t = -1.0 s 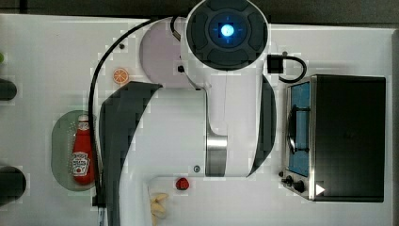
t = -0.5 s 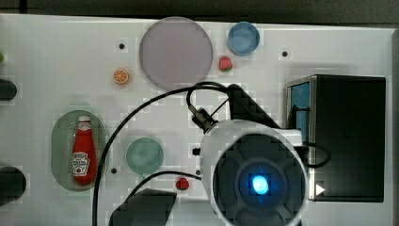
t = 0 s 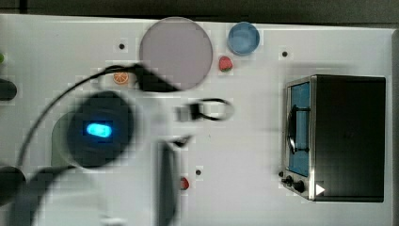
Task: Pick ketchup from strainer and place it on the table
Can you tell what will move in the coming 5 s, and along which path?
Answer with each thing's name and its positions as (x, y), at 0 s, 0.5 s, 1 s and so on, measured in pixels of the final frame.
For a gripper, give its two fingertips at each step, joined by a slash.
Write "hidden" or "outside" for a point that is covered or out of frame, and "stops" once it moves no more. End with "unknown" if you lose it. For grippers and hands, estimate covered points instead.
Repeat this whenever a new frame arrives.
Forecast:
red ketchup bottle: hidden (84, 152) (84, 152) (84, 152) (84, 152) (83, 151) (79, 149) (47, 135) (74, 111) (155, 80) hidden
gripper: (177, 130)/(142, 108) (87, 140)/(50, 134) (63, 153)/(27, 154) (86, 156)/(56, 156) (92, 161)/(65, 160) (92, 159)/(73, 159) (87, 162)/(67, 160) (48, 149)/(24, 144) (75, 125)/(52, 115) (163, 91)/(143, 78) (227, 102)/(207, 89)

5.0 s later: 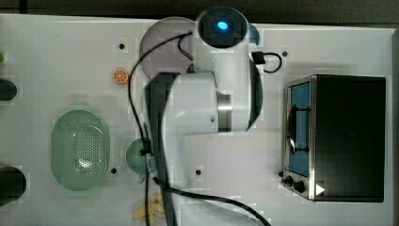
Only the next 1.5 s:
gripper: (224, 100)/(205, 87) (225, 116)/(208, 106) (213, 142)/(190, 132) (228, 114)/(201, 101)

